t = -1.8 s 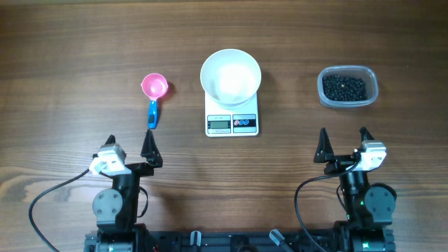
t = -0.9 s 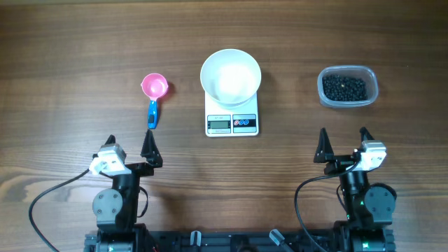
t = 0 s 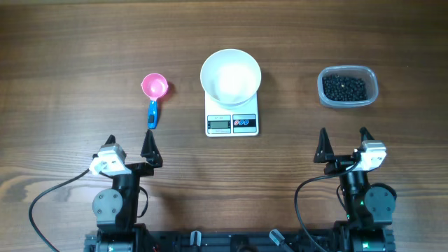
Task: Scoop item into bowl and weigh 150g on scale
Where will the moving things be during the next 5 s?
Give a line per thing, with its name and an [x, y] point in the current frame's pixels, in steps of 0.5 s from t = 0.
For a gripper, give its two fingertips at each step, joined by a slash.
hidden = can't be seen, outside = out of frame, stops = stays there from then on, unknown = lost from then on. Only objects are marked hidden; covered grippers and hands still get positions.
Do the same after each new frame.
robot's left gripper: [114, 136]/[149, 131] [114, 136]/[149, 131] [114, 136]/[149, 131] [114, 136]/[149, 131] [74, 128]/[122, 129] [48, 113]/[105, 108] [127, 116]/[161, 105] [142, 141]/[173, 131] [149, 139]/[177, 130] [150, 140]/[180, 130] [150, 135]/[179, 125]

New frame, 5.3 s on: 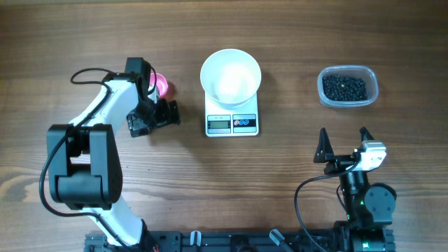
pink scoop with blue handle: [154, 96] [154, 96] [154, 96] [155, 96] [155, 97] [162, 94] [168, 92] [175, 90] [181, 92] [182, 95] [183, 97]
robot's left gripper: [150, 132]/[179, 123] [146, 121]/[175, 112] [147, 109]/[173, 102] [154, 110]/[166, 109] [153, 104]/[160, 103] [151, 93]/[155, 92] [157, 91]/[161, 88] [181, 100]/[184, 96] [190, 101]/[191, 97] [190, 105]/[191, 100] [192, 107]/[192, 102]
robot's right gripper: [323, 129]/[361, 128] [323, 129]/[361, 128] [323, 129]/[361, 128] [323, 129]/[361, 128] [323, 129]/[361, 128] [323, 129]/[361, 128] [323, 129]/[361, 128] [332, 114]/[374, 109] [265, 96]/[283, 91] [185, 121]/[206, 116] [186, 109]/[194, 109]

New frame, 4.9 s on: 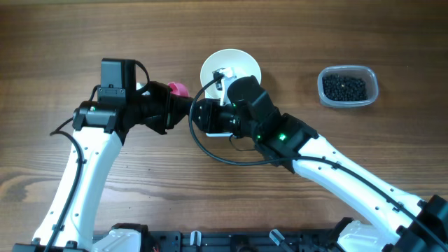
pink scoop with blue handle: [183, 97] [184, 99] [186, 102] [188, 104] [339, 68] [368, 68] [367, 77] [364, 79] [361, 80] stops
robot's left gripper: [191, 107]/[192, 102] [193, 107]/[193, 102] [193, 108]/[194, 103] [185, 116]/[200, 87] [161, 96]/[190, 84] [158, 101]/[188, 90] stops
robot's right gripper: [187, 109]/[194, 109] [192, 109]/[192, 109] [192, 109]/[195, 109] [199, 108]/[200, 108] [363, 58]/[365, 59] [378, 70]/[380, 70] [370, 80]/[372, 80] [352, 84]/[354, 84] [358, 85]/[359, 86] [358, 69]/[359, 69] [360, 41]/[394, 42]

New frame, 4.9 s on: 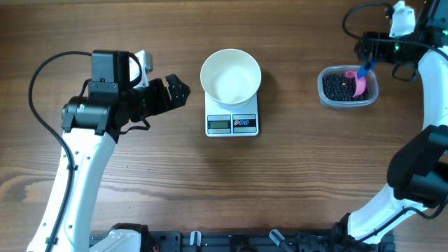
robot's left gripper: [158, 101]/[188, 90] [160, 95]/[187, 87] [236, 130]/[236, 130] [237, 138]/[259, 162] [240, 128]/[260, 154] [241, 130]/[261, 156] [242, 131]/[261, 157] [239, 126]/[258, 151] stops
robot's right gripper: [356, 48]/[388, 50] [378, 41]/[414, 50] stops

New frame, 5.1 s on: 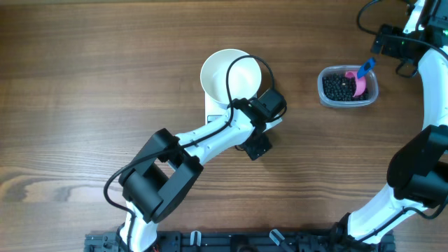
robot's left gripper: [238, 124]/[256, 149] [236, 125]/[254, 150] [235, 122]/[254, 148] [236, 130]/[250, 158] [257, 150]/[274, 176] [120, 44]/[164, 45] [89, 70]/[123, 57] [141, 115]/[173, 113] [235, 123]/[250, 149] [236, 128]/[248, 155] [238, 127]/[250, 154]

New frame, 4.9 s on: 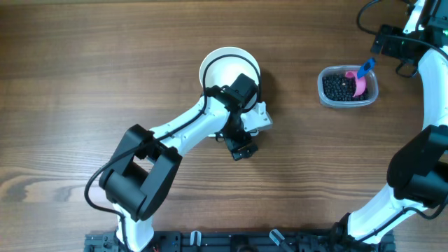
white bowl: [230, 76] [230, 76] [230, 76] [230, 76] [230, 76] [230, 76] [233, 79] [236, 83] [235, 83] [233, 81] [232, 80]
robot's left gripper: [237, 129]/[249, 156] [238, 125]/[251, 152] [235, 122]/[250, 149] [248, 96]/[267, 125] [185, 59]/[220, 61] [196, 79]/[217, 80] [207, 84]/[215, 85] [206, 84]/[216, 84] [202, 74]/[212, 74] [200, 69]/[210, 69] [202, 64]/[212, 63]

